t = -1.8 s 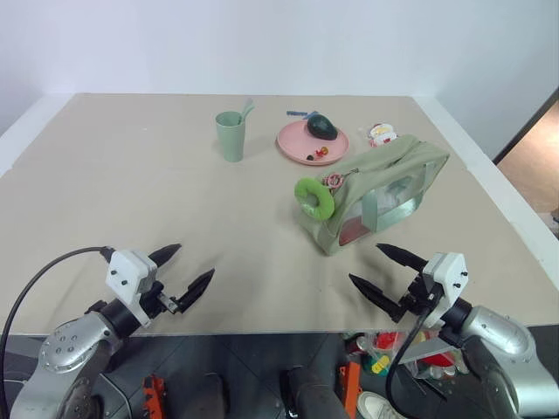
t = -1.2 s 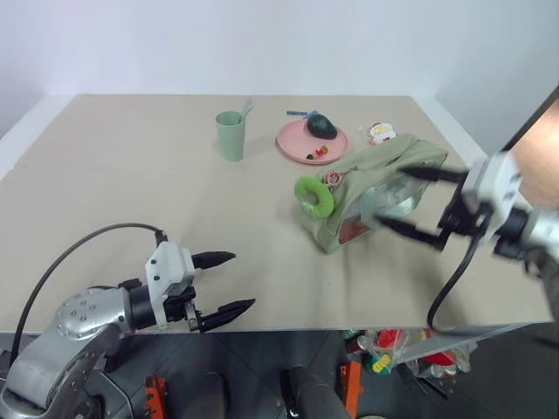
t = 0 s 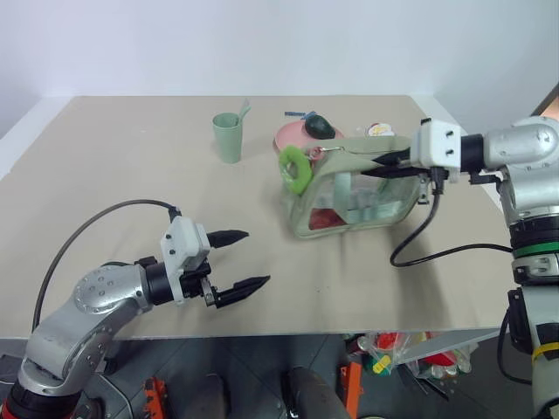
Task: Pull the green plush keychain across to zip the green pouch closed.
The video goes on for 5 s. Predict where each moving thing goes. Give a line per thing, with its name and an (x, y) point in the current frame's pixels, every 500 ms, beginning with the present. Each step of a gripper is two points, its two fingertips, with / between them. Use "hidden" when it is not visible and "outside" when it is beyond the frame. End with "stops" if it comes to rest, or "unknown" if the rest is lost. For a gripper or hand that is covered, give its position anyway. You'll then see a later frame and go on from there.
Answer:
green pouch with clear window: (351, 185) (307, 187) (285, 189) (286, 189) (286, 189) (278, 187) (272, 207) (274, 207) (271, 215) (267, 217) (266, 217)
green plush ring keychain: (295, 168) (235, 171) (208, 177) (205, 177) (204, 177) (201, 168) (189, 180) (192, 179) (191, 186) (187, 189) (185, 189)
left gripper: (249, 234)/(271, 276) (236, 224)/(260, 262) (235, 221)/(258, 258) (241, 207)/(266, 244) (245, 205)/(269, 244) (243, 208)/(268, 247) (235, 203)/(260, 241) (234, 204)/(258, 243) (198, 207)/(223, 227) (138, 186)/(168, 188) (170, 190)/(180, 194)
right gripper: (371, 160)/(360, 173) (306, 166)/(297, 174) (284, 140)/(273, 173) (368, 105)/(347, 148) (341, 148)/(328, 182) (338, 166)/(328, 179) (334, 185)/(325, 195) (337, 184)/(328, 193) (336, 197)/(328, 207) (331, 204)/(323, 213) (329, 204)/(320, 214)

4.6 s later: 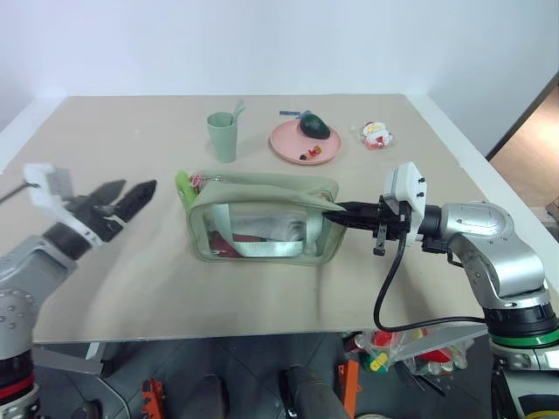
green pouch with clear window: (266, 217) (266, 217) (266, 217) (266, 217) (266, 217) (266, 217) (266, 217) (267, 216) (269, 215) (275, 215) (279, 215)
green plush ring keychain: (186, 189) (184, 189) (185, 171) (211, 152) (248, 161) (245, 170) (237, 168) (240, 163) (241, 161) (247, 164) (252, 168)
left gripper: (126, 181)/(156, 180) (182, 193)/(186, 197) (179, 169)/(183, 174) (204, 142)/(208, 147) (242, 143)/(252, 152) (213, 160)/(232, 183) (184, 183)/(204, 208) (189, 194)/(199, 204) (194, 195)/(198, 198) (200, 198)/(204, 201) (203, 196)/(207, 199)
right gripper: (330, 204)/(321, 214) (328, 204)/(320, 214) (331, 205)/(322, 214) (332, 205)/(324, 214) (332, 204)/(324, 214) (331, 204)/(323, 213) (329, 203)/(321, 212) (335, 208)/(323, 223) (336, 191)/(327, 217) (291, 129)/(275, 148) (260, 160)/(250, 169)

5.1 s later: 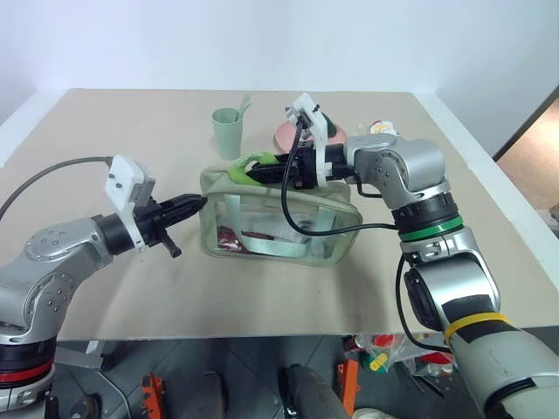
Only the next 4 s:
green pouch with clear window: (279, 215) (289, 202) (300, 209) (301, 212) (301, 212) (300, 210) (299, 198) (295, 196) (293, 198)
green plush ring keychain: (253, 169) (272, 144) (286, 153) (272, 155) (268, 155) (272, 150) (351, 97) (384, 182) (374, 187)
left gripper: (204, 196)/(208, 199) (209, 193)/(213, 196) (217, 190)/(221, 194) (224, 200)/(229, 203) (225, 202)/(231, 206) (224, 197)/(229, 201) (224, 184)/(228, 187) (220, 180)/(224, 183) (218, 178)/(229, 185)
right gripper: (254, 166)/(245, 173) (272, 138)/(266, 142) (284, 148)/(278, 152) (273, 136)/(262, 157) (271, 133)/(259, 157) (279, 136)/(272, 142) (360, 86)/(354, 92) (387, 175)/(383, 179) (376, 178)/(369, 184)

